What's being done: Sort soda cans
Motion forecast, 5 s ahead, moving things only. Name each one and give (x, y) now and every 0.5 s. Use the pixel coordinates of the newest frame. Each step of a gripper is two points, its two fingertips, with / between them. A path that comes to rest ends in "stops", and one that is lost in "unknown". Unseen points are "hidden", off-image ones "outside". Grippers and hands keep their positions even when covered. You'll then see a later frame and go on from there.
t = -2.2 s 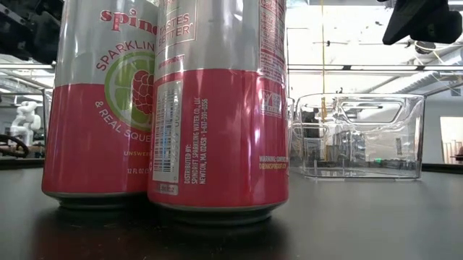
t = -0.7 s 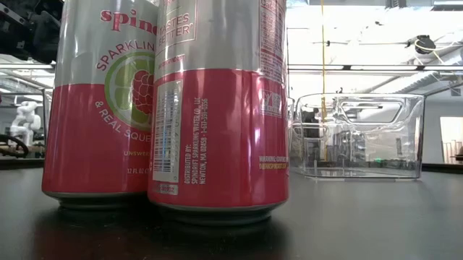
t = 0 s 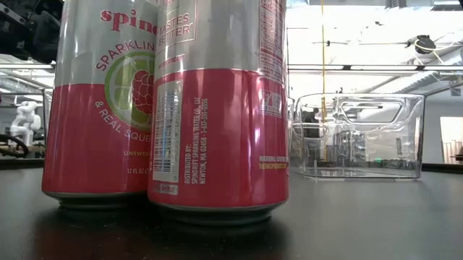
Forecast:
robot's right gripper: outside (233, 0)/(235, 21) outside outside/(223, 44) outside/(198, 40) (196, 42)/(208, 80) (201, 68)/(214, 99) (201, 75)/(210, 98) (231, 11)/(234, 45) outside/(280, 17) (281, 38)/(298, 46)

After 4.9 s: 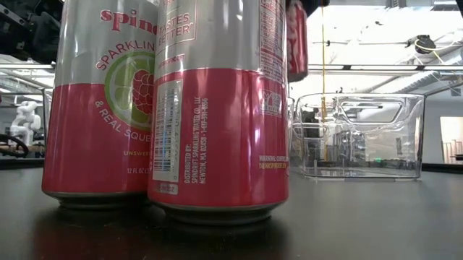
red Coca-Cola can: (292, 43) (309, 91) (323, 121) (330, 135) stops
robot's right gripper: (277, 26)/(293, 37) (294, 79)/(317, 83) (309, 109)/(332, 111) (314, 127)/(336, 127) (318, 126)/(341, 129) (316, 125)/(342, 130) (311, 115)/(337, 122) (333, 86)/(363, 91) (348, 54)/(387, 66) (361, 42)/(402, 58) (369, 45)/(411, 58)

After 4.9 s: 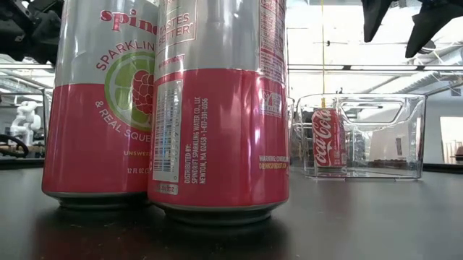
robot's left gripper: (97, 40)/(97, 39) (100, 42)/(100, 42) (101, 41)/(100, 41) (109, 54)/(99, 36) (108, 61)/(99, 40) (98, 64)/(99, 49) (74, 66)/(89, 50) (8, 54)/(30, 32) outside outside outside
robot's right gripper: (368, 44)/(409, 58) (363, 45)/(406, 58) (362, 45)/(406, 58) (360, 44)/(404, 58) (360, 43)/(403, 58) (357, 43)/(395, 58) (362, 44)/(389, 58) (366, 44)/(386, 58) (364, 44)/(382, 57) (361, 44)/(379, 57) (358, 42)/(376, 56)

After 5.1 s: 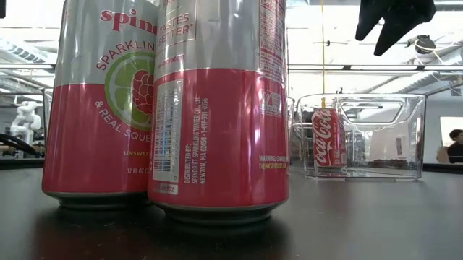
robot's left gripper: outside outside outside outside outside outside outside outside outside (39, 15)/outside (111, 38)/(122, 22)
robot's right gripper: (358, 42)/(376, 56) (358, 42)/(376, 56) (357, 41)/(375, 56) (357, 41)/(375, 56) (358, 41)/(375, 56) (358, 41)/(375, 56) (358, 41)/(375, 56) (357, 41)/(375, 56) (348, 38)/(369, 54) (344, 38)/(367, 55) (335, 43)/(361, 58)

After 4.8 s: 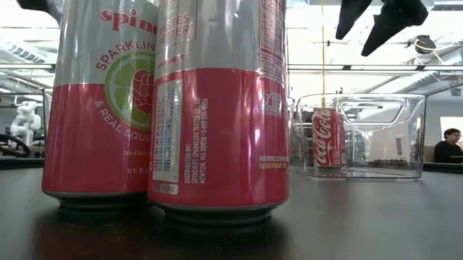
robot's left gripper: (75, 27)/(89, 11) (132, 73)/(139, 62) (139, 101)/(143, 95) (136, 113)/(140, 108) (138, 113)/(142, 109) (136, 114)/(140, 109) (136, 113)/(141, 111) (144, 104)/(151, 100) (148, 80)/(156, 73) (106, 44)/(117, 30) (76, 31)/(86, 13)
robot's right gripper: (338, 41)/(363, 57) (331, 42)/(357, 58) (329, 42)/(357, 59) (328, 43)/(357, 59) (328, 43)/(357, 59) (328, 43)/(357, 59) (328, 44)/(356, 59) stops

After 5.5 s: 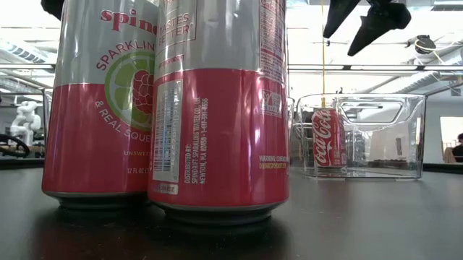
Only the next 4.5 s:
robot's left gripper: (85, 37)/(97, 17) (109, 30)/(126, 9) (99, 22)/outside outside outside outside outside outside outside outside
robot's right gripper: (325, 40)/(348, 56) (322, 37)/(345, 55) (322, 37)/(346, 55) (325, 37)/(348, 56) (327, 36)/(348, 55) (329, 36)/(349, 55) (331, 32)/(353, 54) (331, 15)/(360, 44) (320, 8)/(352, 43) (320, 7)/(352, 42)

